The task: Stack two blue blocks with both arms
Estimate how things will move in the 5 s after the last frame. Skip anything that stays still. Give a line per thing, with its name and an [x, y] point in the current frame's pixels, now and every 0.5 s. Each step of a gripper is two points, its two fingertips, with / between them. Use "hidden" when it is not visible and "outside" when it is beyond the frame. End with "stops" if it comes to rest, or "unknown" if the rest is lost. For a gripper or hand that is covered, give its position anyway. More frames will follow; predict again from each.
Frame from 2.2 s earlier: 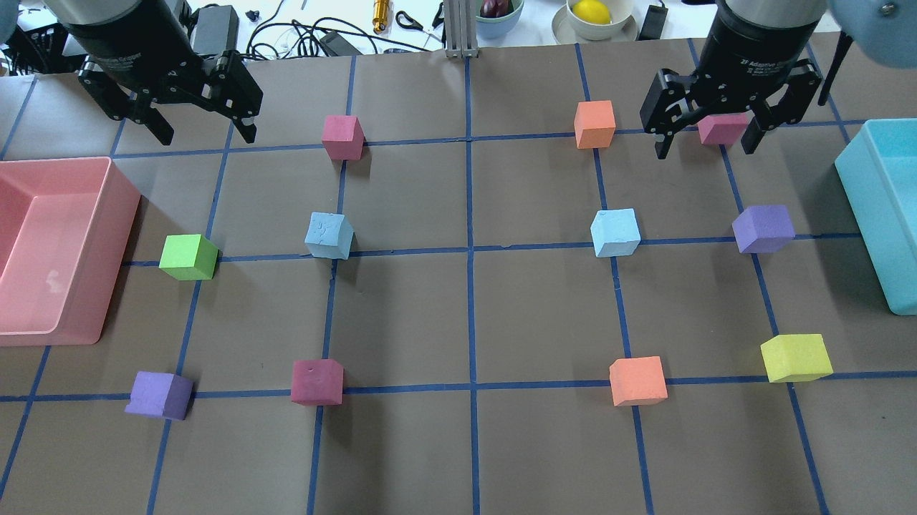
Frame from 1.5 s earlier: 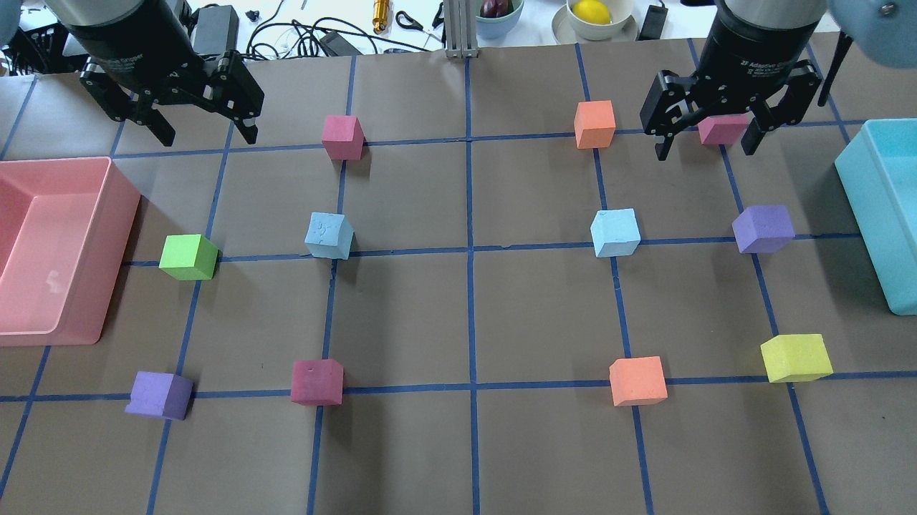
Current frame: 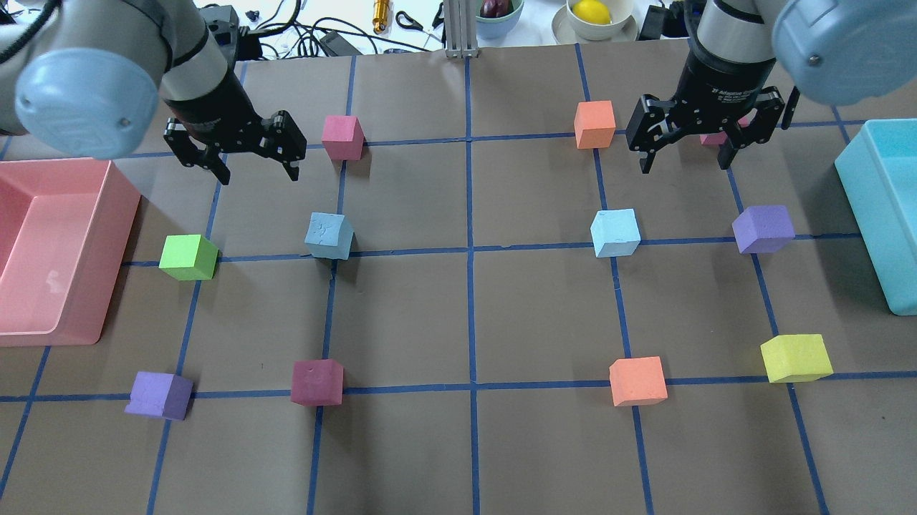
light blue block: [615, 232] [615, 232] [615, 232] [615, 232] [614, 231] [606, 230] [527, 290] [485, 320] [477, 331] [473, 341] [470, 351]
robot's left gripper: [242, 193]/[302, 189] [273, 231]/[325, 228] [284, 233]/[334, 233] [292, 234]/[341, 236] [297, 237]/[345, 239] [301, 237]/[348, 240] [303, 239]/[349, 241] [305, 240]/[348, 242] [310, 240]/[345, 242] [314, 234]/[338, 236] [314, 220]/[338, 222]
robot's right gripper: [640, 168]/[708, 165] [617, 193]/[675, 191] [606, 227]/[659, 226] [598, 237]/[649, 236] [594, 234]/[630, 234] [584, 237]/[617, 239] [510, 289]/[545, 292] [467, 321]/[501, 323] [461, 337]/[494, 338] [455, 348]/[487, 349] [447, 350]/[495, 352]

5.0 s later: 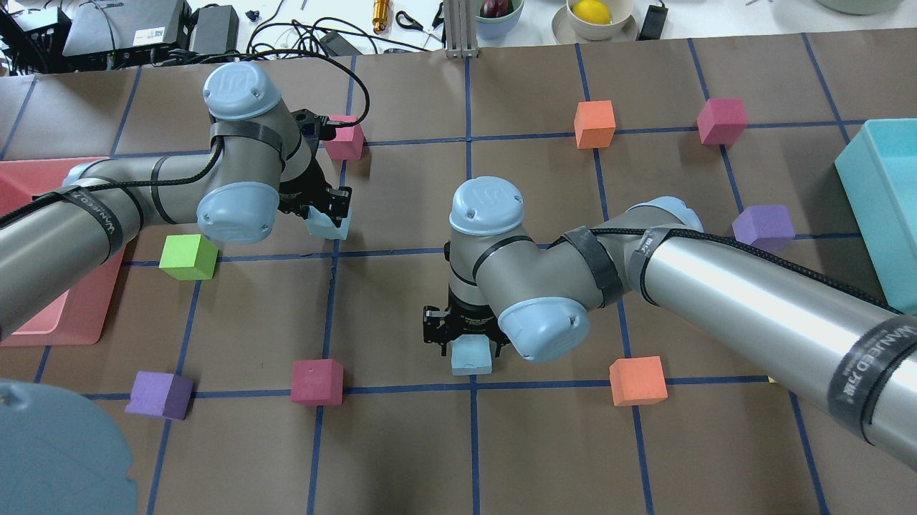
light blue block: [330, 217] [335, 214] [358, 256] [410, 293] [454, 317] [467, 331] stops
robot's left gripper: [314, 221]/[338, 223] [321, 217]/[347, 219] [342, 259]/[369, 260] [395, 297]/[424, 296] [444, 326]/[474, 324] [452, 335]/[482, 334] [444, 340]/[490, 339] [434, 316]/[494, 315] [349, 215]/[415, 215] [208, 152]/[282, 157] [185, 147]/[258, 150]
robot's right gripper: [449, 351]/[492, 352] [447, 331]/[502, 334] [484, 273]/[544, 278] [552, 209]/[618, 209] [626, 183]/[697, 180] [644, 165]/[720, 162] stops

